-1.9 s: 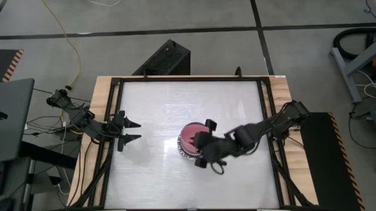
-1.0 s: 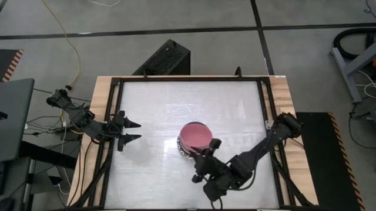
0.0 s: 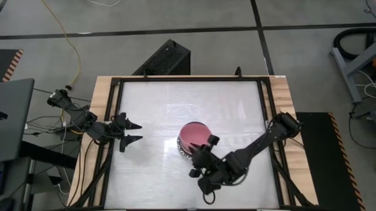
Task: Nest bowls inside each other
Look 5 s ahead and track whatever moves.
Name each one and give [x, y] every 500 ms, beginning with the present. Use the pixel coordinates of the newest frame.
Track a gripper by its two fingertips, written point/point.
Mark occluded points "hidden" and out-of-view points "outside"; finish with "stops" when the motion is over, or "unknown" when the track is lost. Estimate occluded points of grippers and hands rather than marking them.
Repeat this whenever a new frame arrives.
robot's left gripper: [142, 128]/[143, 137] [142, 128]/[143, 137] [142, 128]/[143, 137] [143, 128]/[143, 136] [140, 121]/[138, 132] [131, 138]/[123, 149] [122, 129]/[113, 139] [122, 121]/[115, 131] [128, 119]/[124, 129] [117, 109]/[112, 120] [133, 120]/[130, 130]
robot's right gripper: [189, 147]/[191, 144] [190, 142]/[192, 139] [192, 145]/[194, 142] [196, 148]/[198, 144] [202, 162]/[201, 156] [194, 158]/[193, 153] [202, 147]/[200, 143] [231, 132]/[229, 128] [244, 128]/[242, 124] [267, 117]/[264, 113] [261, 121]/[259, 117]

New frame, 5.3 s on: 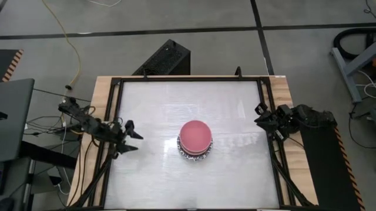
robot's left gripper: [142, 138]/[137, 148] [142, 144]/[136, 154] [142, 143]/[137, 153] [143, 140]/[139, 151] [147, 133]/[144, 143] [148, 123]/[147, 133] [148, 121]/[148, 131] [148, 117]/[148, 127] stops
robot's right gripper: [256, 124]/[253, 121] [243, 138]/[241, 135] [239, 143]/[237, 140] [240, 145]/[238, 142] [236, 135]/[235, 131] [234, 126]/[234, 123] stops

